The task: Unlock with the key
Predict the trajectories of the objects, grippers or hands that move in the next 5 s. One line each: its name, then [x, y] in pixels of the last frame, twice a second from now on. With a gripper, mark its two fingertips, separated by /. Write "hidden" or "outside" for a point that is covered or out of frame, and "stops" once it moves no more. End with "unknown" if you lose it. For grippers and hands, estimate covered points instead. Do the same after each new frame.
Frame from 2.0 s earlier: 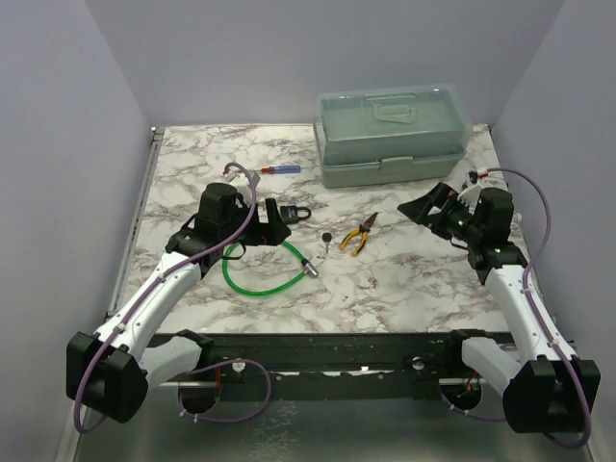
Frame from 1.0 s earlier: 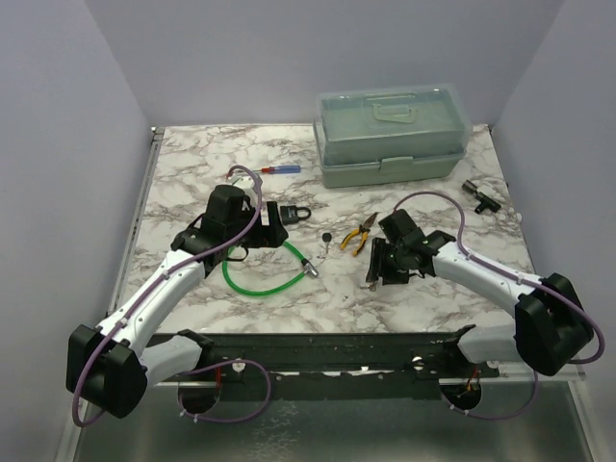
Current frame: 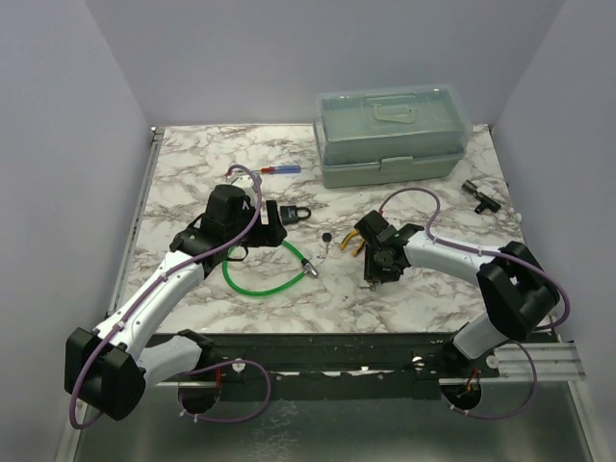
small silver keys on ring: [370, 284] [370, 284] [370, 284] [370, 282] [364, 275] [347, 267] [345, 264] stops
robot's left gripper: [258, 231]/[286, 233] [258, 231]/[285, 233] [258, 231]/[285, 233] [257, 231]/[284, 232] [288, 252]/[307, 246] [324, 263]/[333, 259] [335, 260]/[342, 262] stops
robot's right gripper: [369, 279]/[382, 280] [370, 280]/[376, 280] [373, 278]/[375, 278] [375, 274]/[375, 274] [371, 263]/[371, 263] [350, 256]/[350, 256] [342, 252]/[342, 252] stops

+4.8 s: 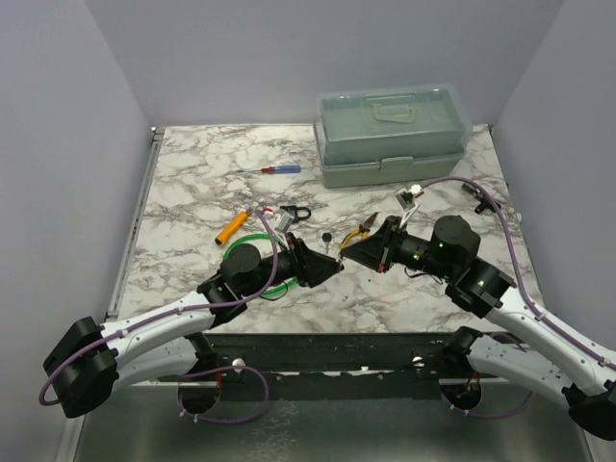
small silver keys on ring: [340, 262] [342, 263] [338, 263] [336, 261] [337, 261] [336, 259] hidden hidden hidden [319, 264] [321, 269]
robot's left gripper: [336, 260]/[343, 265] [335, 260]/[346, 267] [312, 258]/[323, 270] [326, 253]/[337, 266] [332, 257]/[340, 267] [340, 262]/[340, 262] [337, 249]/[337, 249] [324, 249]/[324, 249] [318, 252]/[318, 252] [314, 255]/[314, 255] [318, 259]/[318, 259]
robot's right gripper: [342, 250]/[342, 250] [341, 251]/[341, 251] [341, 252]/[341, 252] [339, 251]/[339, 251] [338, 251]/[338, 251] [339, 250]/[339, 250] [336, 253]/[349, 250] [349, 249]/[364, 241] [333, 254]/[345, 253] [321, 256]/[330, 256] [319, 255]/[325, 255]

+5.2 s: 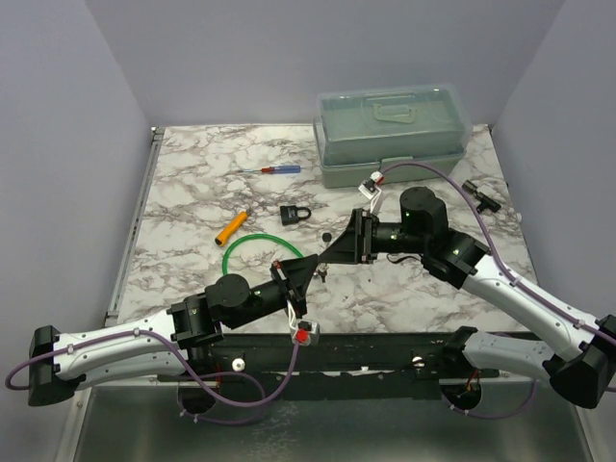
small silver keys on ring: [321, 270] [322, 269] [322, 274] [322, 278] [322, 279] [325, 276] [330, 272] [338, 272] [347, 272] [361, 280] [364, 282]
robot's left gripper: [319, 259]/[319, 259] [319, 262]/[319, 262] [318, 263]/[318, 263] [316, 261]/[316, 261] [316, 261]/[316, 261] [316, 261]/[316, 261] [312, 257]/[312, 276] [306, 244]/[315, 272] [300, 241]/[324, 268] [287, 245]/[313, 264] [293, 263]/[312, 277]
robot's right gripper: [319, 258]/[325, 258] [315, 259]/[320, 259] [316, 264]/[319, 265] [319, 270]/[321, 270] [317, 269]/[319, 270] [317, 270]/[317, 270] [327, 266]/[327, 266] [337, 265]/[337, 265] [348, 266]/[348, 266] [363, 277]/[363, 277] [364, 278]/[364, 278]

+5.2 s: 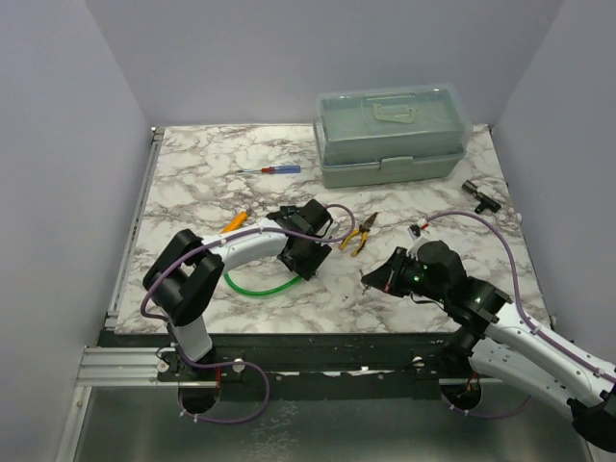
small silver keys on ring: [364, 282] [364, 282] [364, 282] [364, 282] [360, 284] [345, 280] [334, 279] [328, 278] stops
green cable lock: [268, 265] [268, 265] [267, 264] [267, 265] [270, 264] [275, 261] [277, 261] stops
robot's left gripper: [294, 267]/[309, 278] [297, 269]/[308, 277] [299, 270]/[307, 275] [305, 272]/[307, 273] [307, 264]/[309, 265] [308, 258]/[310, 259] [308, 256]/[310, 257] [311, 257]/[313, 258] stops
robot's right gripper: [365, 278]/[365, 278] [365, 278]/[365, 278] [365, 278]/[365, 278] [365, 279]/[365, 279] [361, 280]/[361, 280] [346, 277]/[346, 277] [332, 275]/[332, 275] [327, 274]/[327, 274] [327, 272]/[327, 272] stops

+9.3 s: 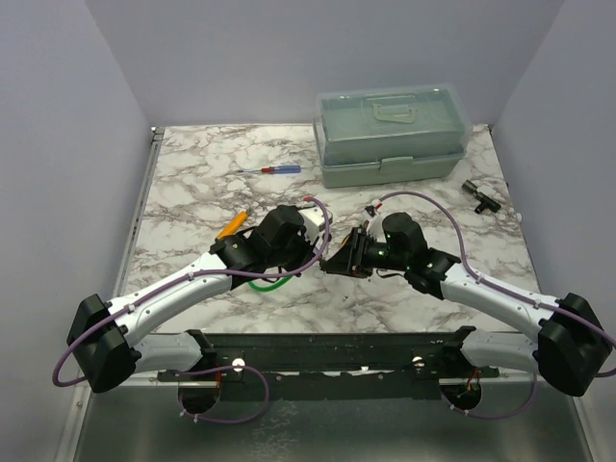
robot's right gripper: [323, 267]/[327, 269] [321, 262]/[325, 264] [323, 263]/[324, 263] [324, 263]/[324, 263] [323, 264]/[323, 264] [322, 263]/[322, 264] [326, 268]/[329, 269] [324, 267]/[325, 268] [322, 268]/[322, 268] [319, 265]/[319, 265] [314, 261]/[314, 261]

